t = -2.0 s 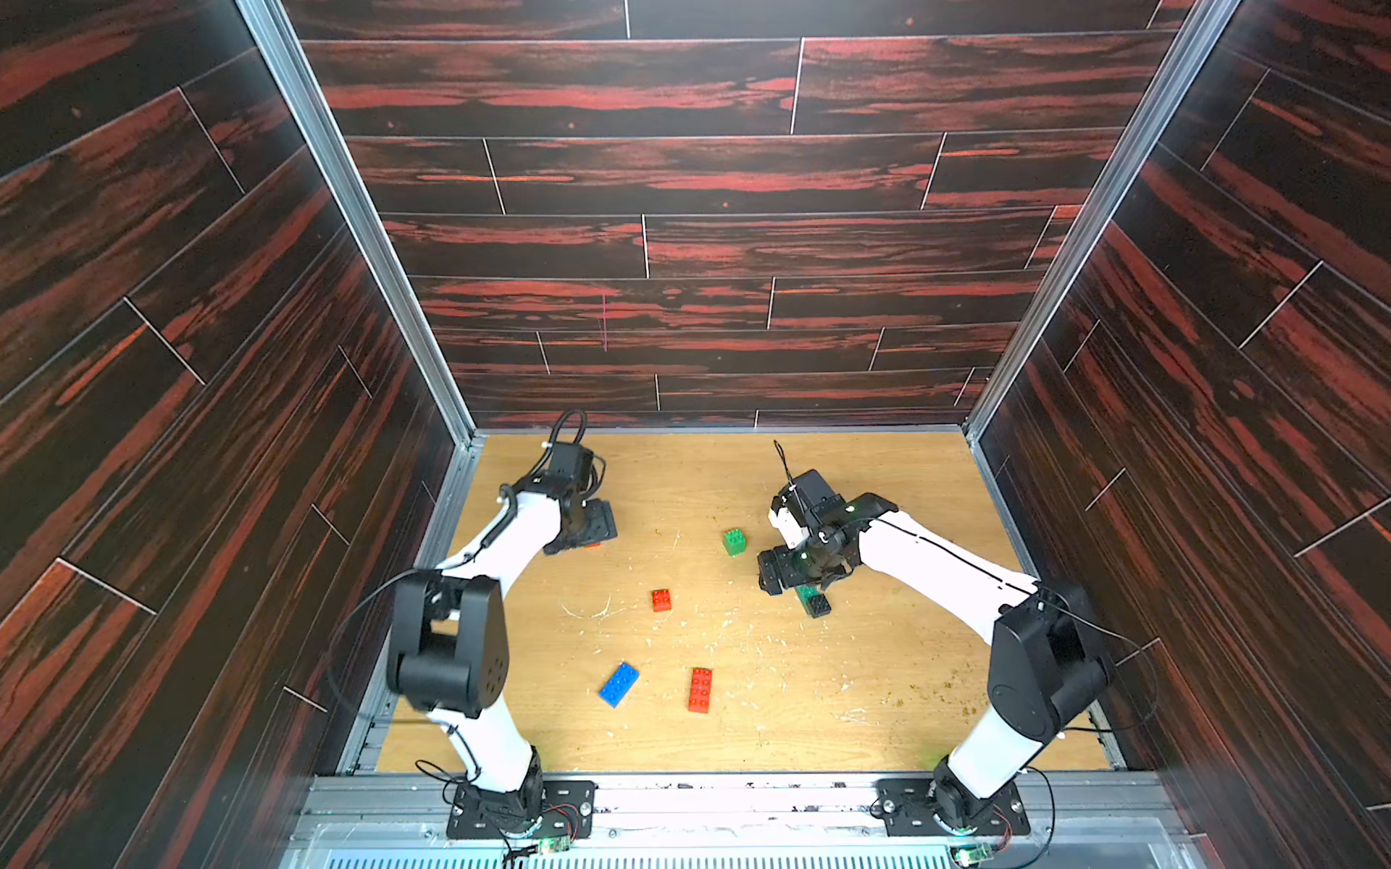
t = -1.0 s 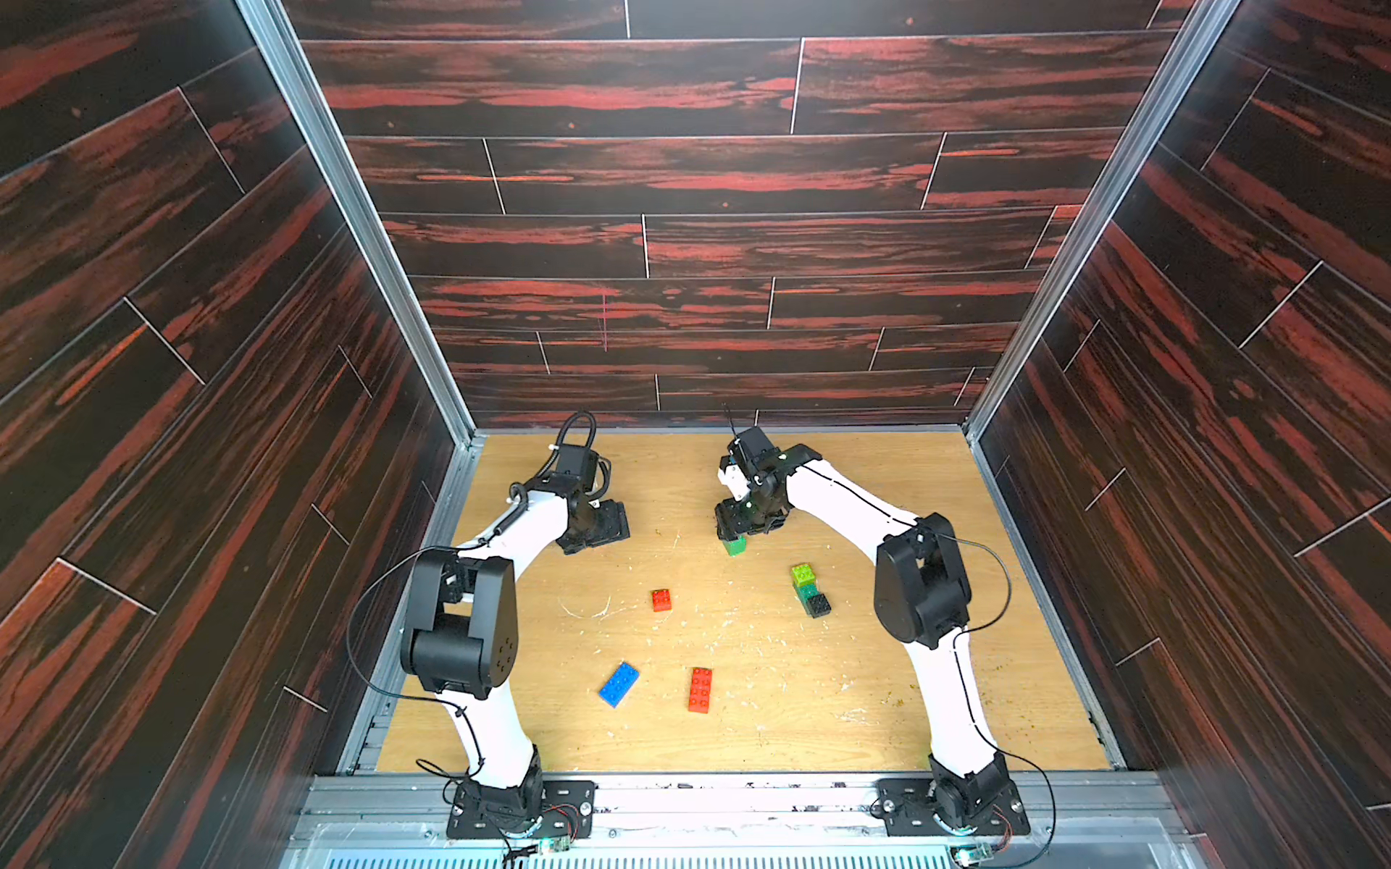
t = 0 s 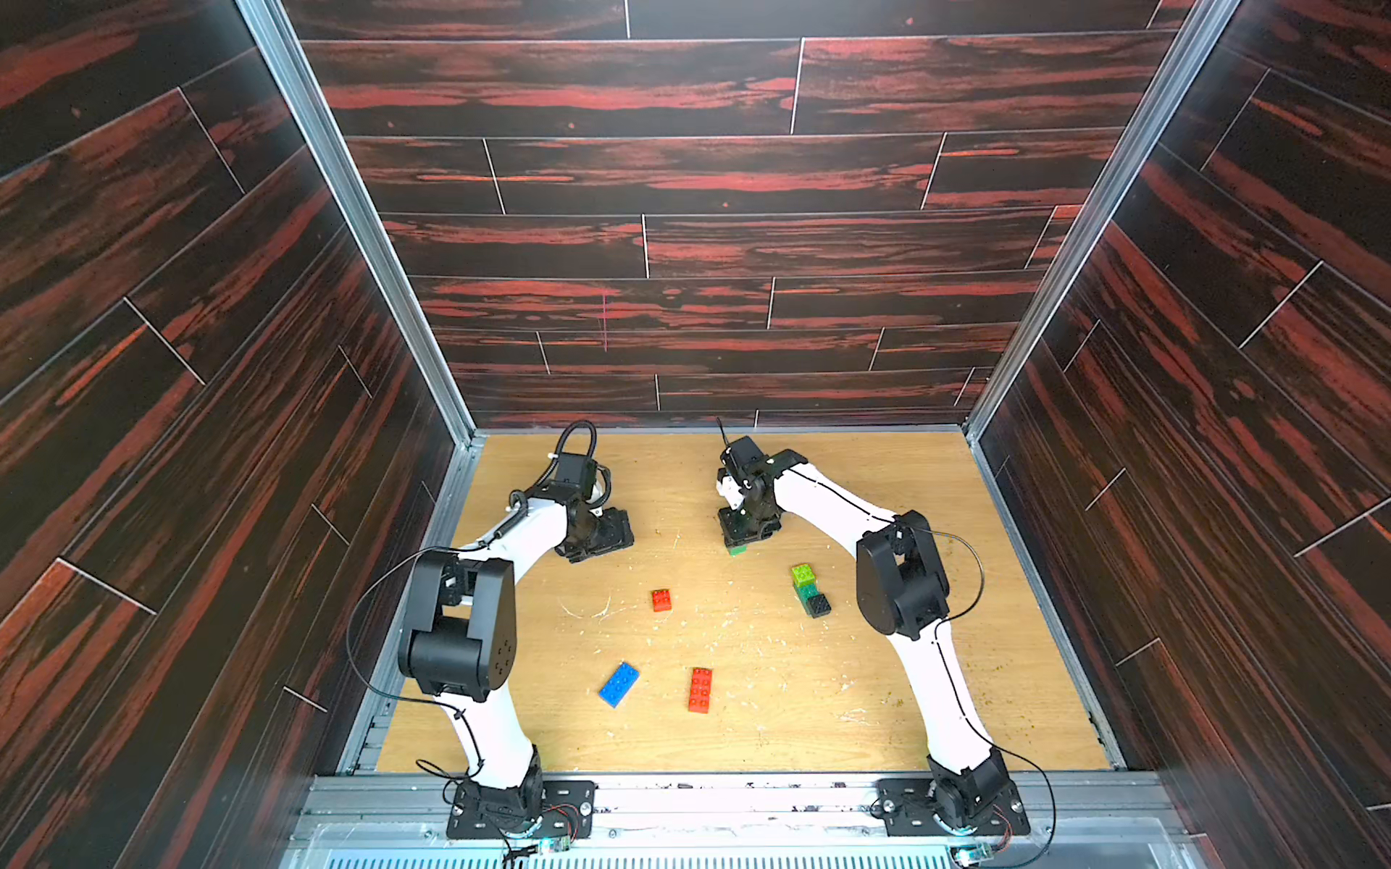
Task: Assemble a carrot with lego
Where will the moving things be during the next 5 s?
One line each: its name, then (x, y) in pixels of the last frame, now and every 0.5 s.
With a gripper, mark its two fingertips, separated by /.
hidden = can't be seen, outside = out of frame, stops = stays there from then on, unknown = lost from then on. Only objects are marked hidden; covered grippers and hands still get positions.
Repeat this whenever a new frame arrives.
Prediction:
small green brick: (735, 541) (734, 567) (726, 595) (728, 595) hidden (728, 595) (728, 595) hidden hidden hidden hidden
robot's left gripper: (597, 549)/(632, 539) (595, 565)/(630, 553) (604, 582)/(639, 571) (601, 629)/(639, 614) (594, 641)/(632, 625) stops
robot's right gripper: (728, 543)/(743, 539) (725, 570)/(740, 567) (717, 597)/(733, 597) (717, 609)/(750, 608) (696, 662)/(738, 648) (687, 709)/(729, 687) (728, 707)/(772, 688) (737, 686)/(783, 673) (693, 654)/(738, 649) (692, 668)/(736, 662) (696, 672)/(736, 666)

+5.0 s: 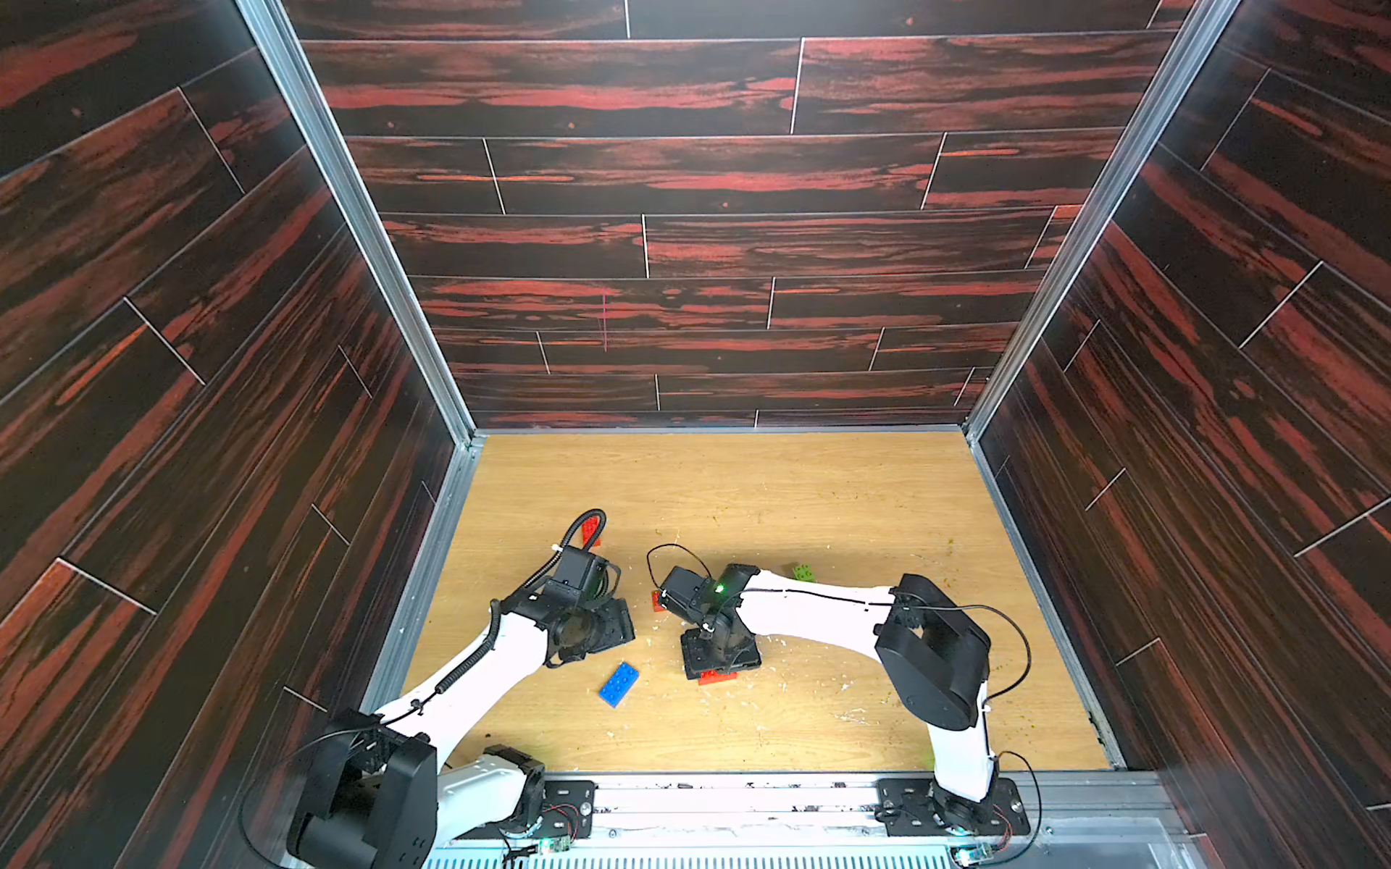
long red brick: (717, 673) (717, 673) (722, 670) (732, 637) (730, 568) (730, 575) (730, 582) stops
robot's right gripper: (696, 672)/(736, 666) (696, 674)/(738, 666) (700, 673)/(734, 665) (717, 631)/(752, 628) (709, 559)/(743, 558) (713, 575)/(745, 569) (714, 585)/(746, 578) stops

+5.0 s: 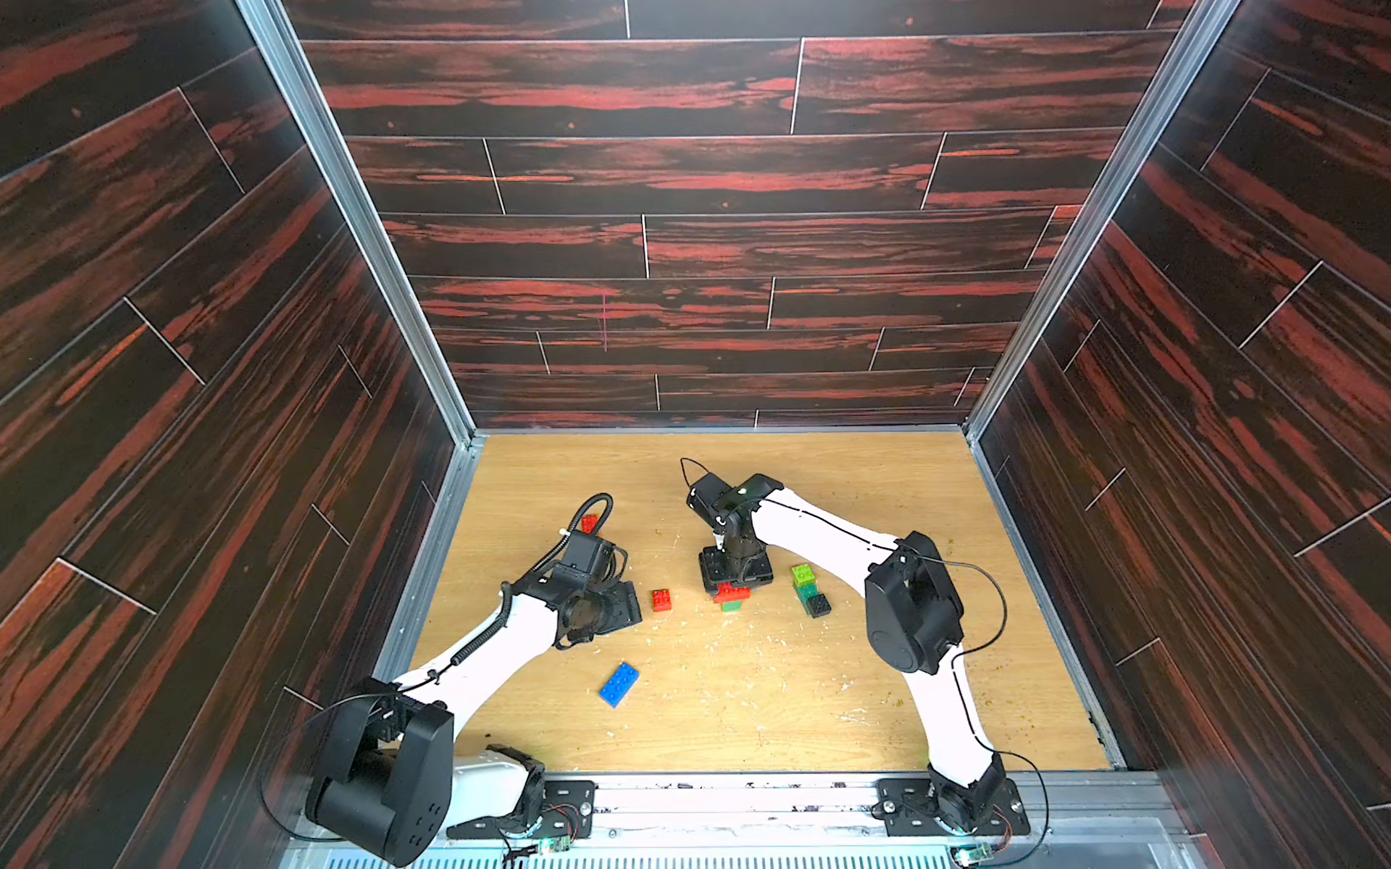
long blue brick: (619, 684) (619, 684) (619, 684) (619, 684) (619, 684) (619, 684) (625, 677) (650, 641) (700, 587) (718, 580) (729, 582)
robot's left gripper: (599, 622)/(637, 609) (594, 628)/(632, 612) (590, 631)/(629, 614) (592, 640)/(631, 623) (594, 683)/(640, 653) (600, 701)/(637, 664) (604, 700)/(634, 668) (632, 657)/(662, 634) (682, 589)/(718, 579) (708, 573)/(744, 571) (711, 585)/(747, 584)
robot's right gripper: (712, 592)/(748, 587) (712, 595)/(755, 589) (705, 601)/(748, 599) (703, 606)/(747, 607) (720, 596)/(770, 595) (740, 596)/(791, 595) (745, 592)/(795, 591) (752, 597)/(801, 598) (775, 575)/(821, 586) (791, 576)/(836, 592) (794, 574)/(838, 590)

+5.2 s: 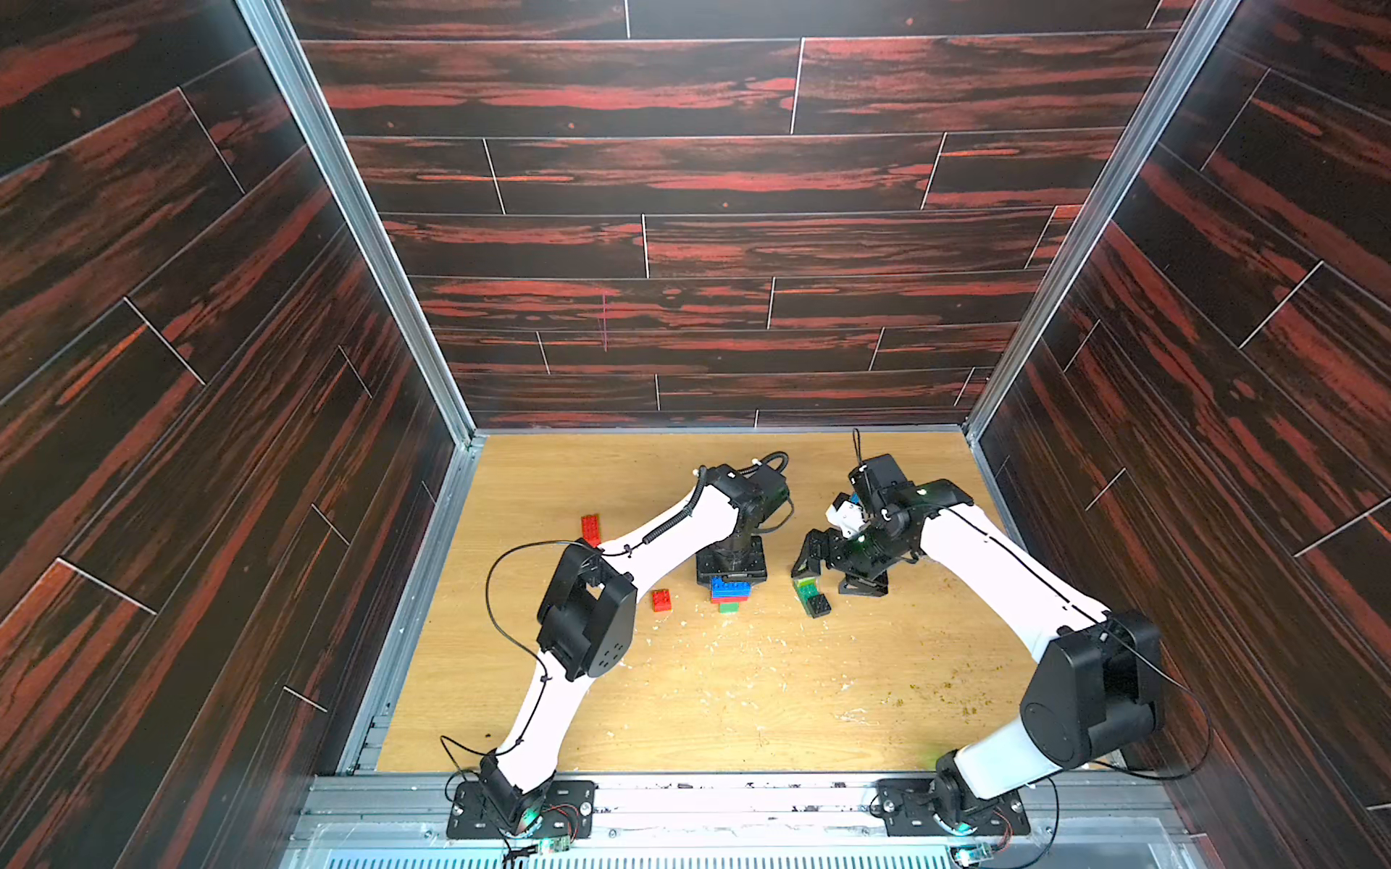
robot's left gripper: (713, 586)/(748, 584) (712, 588)/(747, 585) (710, 584)/(745, 580) (711, 585)/(746, 580) (715, 589)/(750, 585) (714, 589)/(750, 588) (714, 589)/(749, 588) (715, 588)/(750, 587) (715, 588)/(751, 586) (715, 587)/(759, 584) (640, 537)/(683, 524)

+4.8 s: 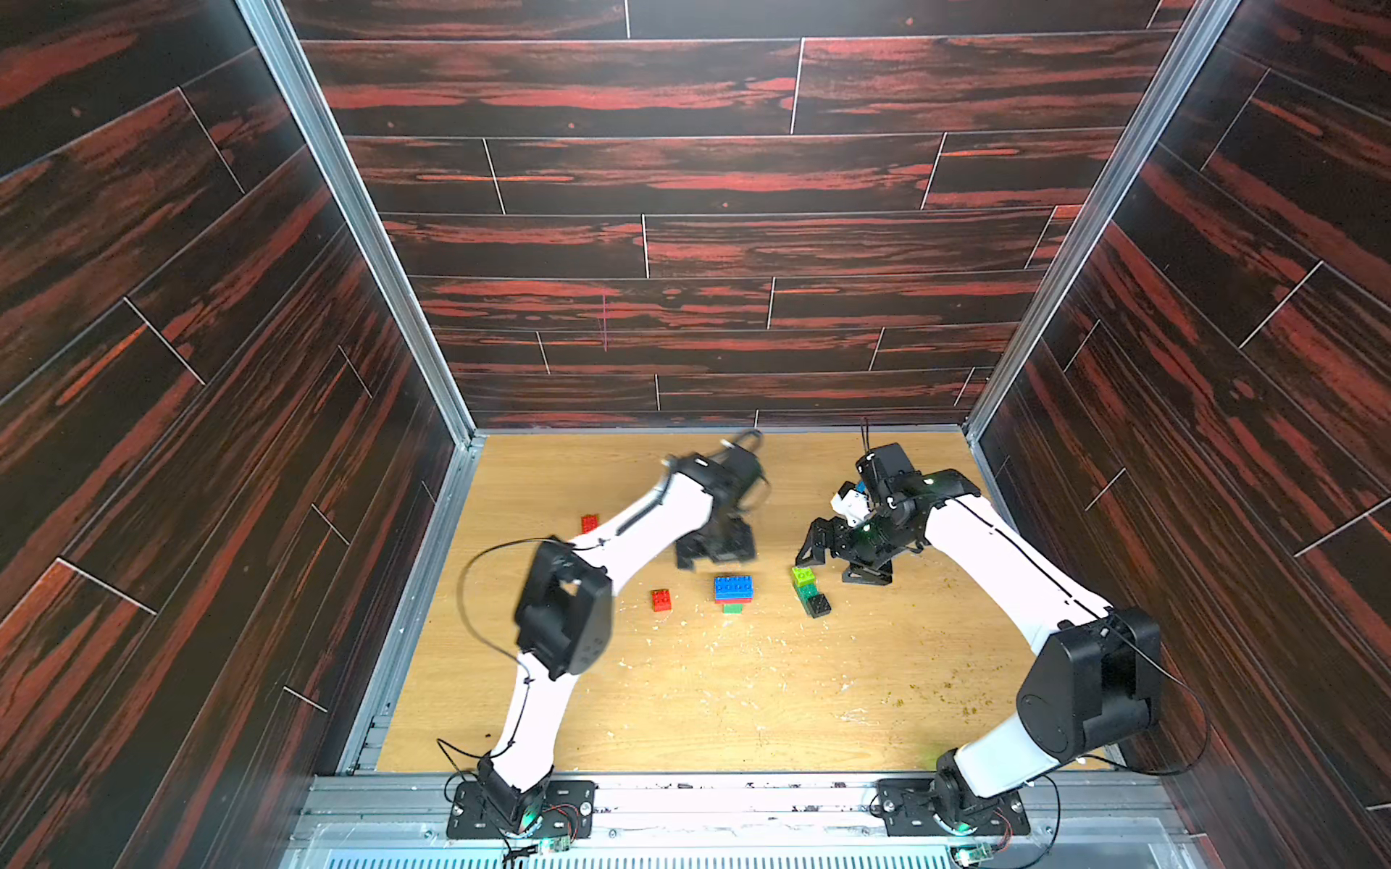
robot's left gripper: (694, 567)/(739, 561) (571, 526)/(611, 508) (565, 528)/(600, 511) (609, 520)/(645, 505) (627, 521)/(666, 511) (595, 529)/(635, 519) (584, 547)/(619, 531) stops

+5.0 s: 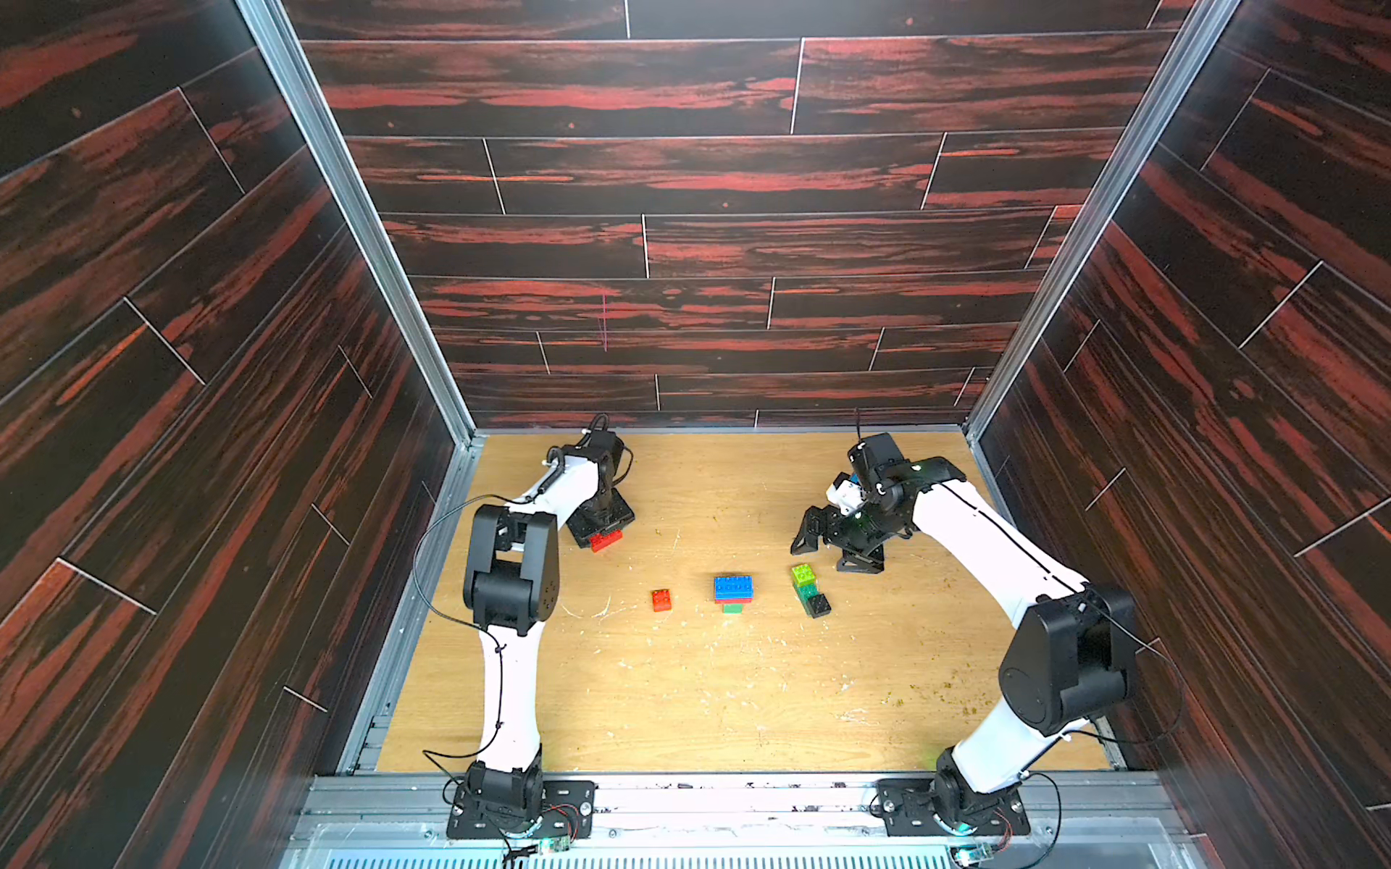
long red brick: (604, 537) (608, 537) (626, 544) (673, 545) (715, 556) (733, 569) (736, 578) stops
robot's left gripper: (590, 544)/(619, 528) (594, 542)/(621, 528) (609, 548)/(637, 536) (655, 545)/(687, 534) (710, 554)/(746, 545) (717, 570)/(753, 564) (720, 577)/(756, 573) stops
robot's right gripper: (793, 550)/(836, 567) (793, 550)/(836, 567) (794, 554)/(837, 571) (794, 566)/(837, 584) (794, 577)/(835, 596) (801, 582)/(841, 603) stops

